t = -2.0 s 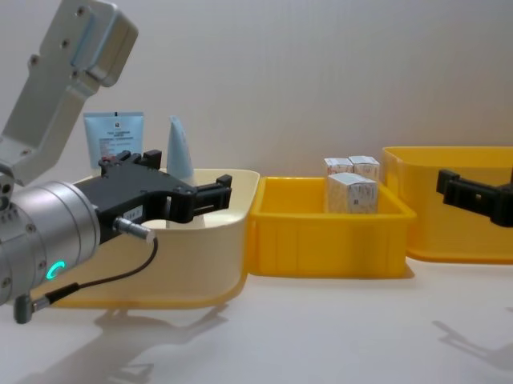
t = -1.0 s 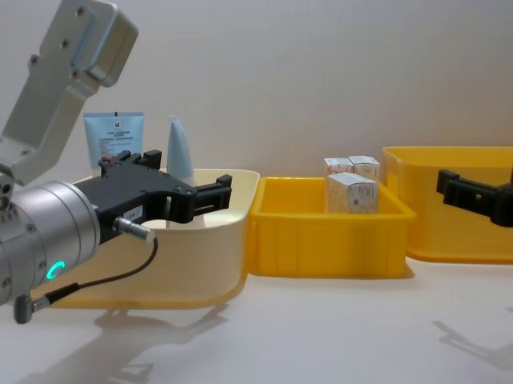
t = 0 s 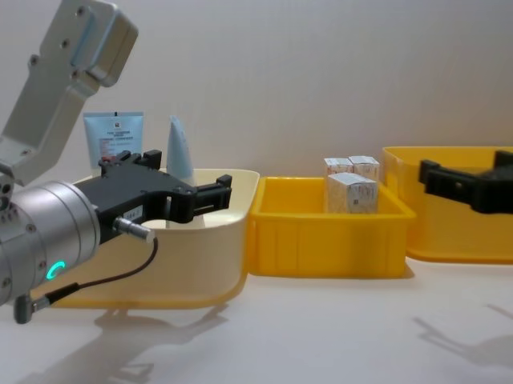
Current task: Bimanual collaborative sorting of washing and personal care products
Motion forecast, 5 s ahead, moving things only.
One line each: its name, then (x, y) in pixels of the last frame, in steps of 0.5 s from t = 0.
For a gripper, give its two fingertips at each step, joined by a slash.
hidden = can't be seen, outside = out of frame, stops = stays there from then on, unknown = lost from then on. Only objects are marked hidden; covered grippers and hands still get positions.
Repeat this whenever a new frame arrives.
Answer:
white soap box: (353, 218) (353, 218) (353, 218) (353, 218) (353, 218) (353, 218) (349, 218) (346, 206) (349, 161) (352, 117) (400, 59)
right gripper: (424, 172)/(499, 161) (365, 146)/(438, 129) (360, 147)/(429, 137) (338, 160)/(409, 152) (317, 178)/(388, 169) (307, 187)/(377, 178) (314, 187)/(364, 180) (321, 175)/(356, 171) (324, 131)/(359, 127) (328, 87)/(362, 83) (376, 35)/(410, 33)

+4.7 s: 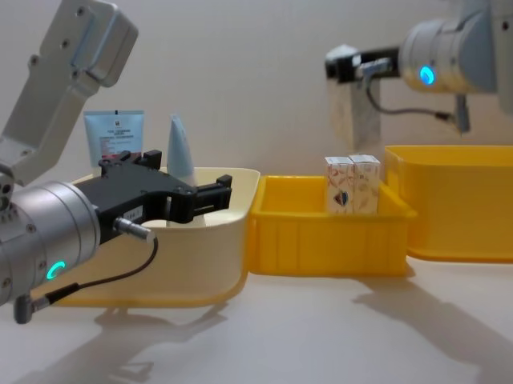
white soap box: (354, 99) (431, 33) hidden (511, 112) hidden hidden hidden hidden hidden hidden hidden
left gripper: (155, 158)/(226, 189) (155, 158)/(226, 189) (155, 158)/(226, 189) (155, 158)/(226, 189) (155, 158)/(226, 189) (158, 153)/(228, 182) (159, 148)/(227, 175) (147, 156)/(214, 176) (142, 166)/(207, 179) (162, 167)/(218, 177) (177, 168)/(215, 175)
right gripper: (329, 70)/(363, 66) (406, 12)/(441, 11) (473, 12)/(492, 10) (499, 48)/(511, 45) (484, 77)/(511, 74) (476, 90)/(511, 87) (474, 93)/(511, 90) stops

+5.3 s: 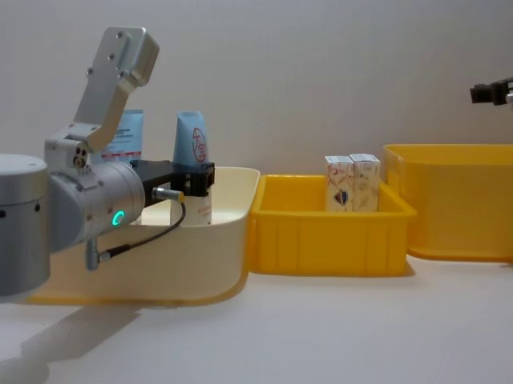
blue and white cleanser tube: (192, 192) (192, 191) (207, 141) (223, 103) (238, 69) (254, 35) (238, 71) (229, 81) (257, 47) (275, 38) (277, 40)
left gripper: (184, 170)/(210, 174) (184, 170)/(210, 174) (198, 122)/(224, 125) (214, 81)/(239, 83) (231, 42)/(255, 43) (247, 3)/(270, 2) (231, 53)/(252, 50) (223, 63)/(244, 62) (252, 26)/(273, 25) (271, 16)/(292, 13) (273, 16)/(294, 13)
right gripper: (474, 94)/(511, 91) (474, 94)/(511, 91) (474, 94)/(511, 91) (464, 91)/(510, 83) (453, 86)/(505, 73) (441, 81)/(501, 63) (409, 73)/(463, 54) (381, 66)/(432, 48) (357, 67)/(401, 50) (332, 82)/(366, 63) (310, 77)/(340, 60)

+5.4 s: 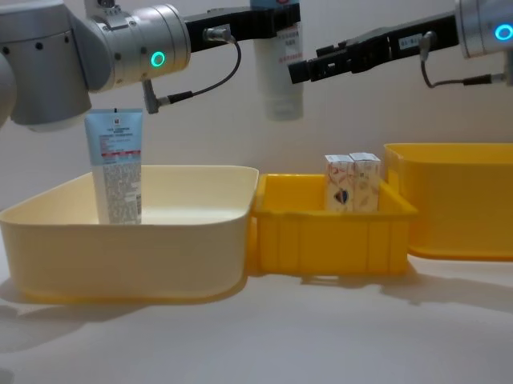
blue and white cleanser tube: (278, 41) (281, 42) (283, 44) (283, 47) (282, 49) (281, 50) (280, 50) (279, 50) (279, 51) (282, 50) (292, 44)
left gripper: (275, 17)/(296, 14) (277, 18)/(298, 15) (279, 20)/(301, 17) (280, 23)/(301, 19) (279, 25)/(300, 22) (277, 27)/(299, 23) (276, 27)/(298, 24) (276, 27)/(297, 24) (275, 27)/(298, 24) (273, 26)/(303, 23) (265, 24)/(313, 23)
right gripper: (293, 74)/(320, 58) (298, 74)/(325, 59) (289, 87)/(319, 68) (278, 94)/(307, 74) (264, 94)/(293, 75) (258, 91)/(282, 76) (258, 90)/(275, 79) (257, 90)/(270, 82) (258, 90)/(270, 82) (261, 89)/(273, 81) (271, 83)/(283, 76)

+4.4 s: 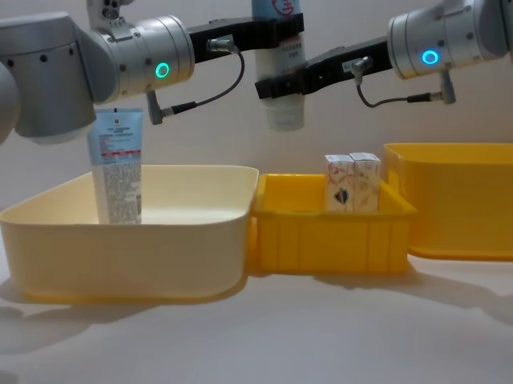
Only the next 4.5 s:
blue and white cleanser tube: (280, 51) (290, 45) (333, 34) (395, 30) (439, 69) (475, 101) hidden hidden hidden hidden
left gripper: (274, 26)/(301, 23) (266, 24)/(311, 23) (263, 23)/(315, 22) stops
right gripper: (259, 90)/(271, 82) (269, 84)/(281, 77) (312, 73)/(325, 66) (372, 64)/(387, 56) (411, 72)/(438, 60) (443, 79)/(480, 64) (452, 84)/(488, 70) (457, 87)/(493, 73) stops

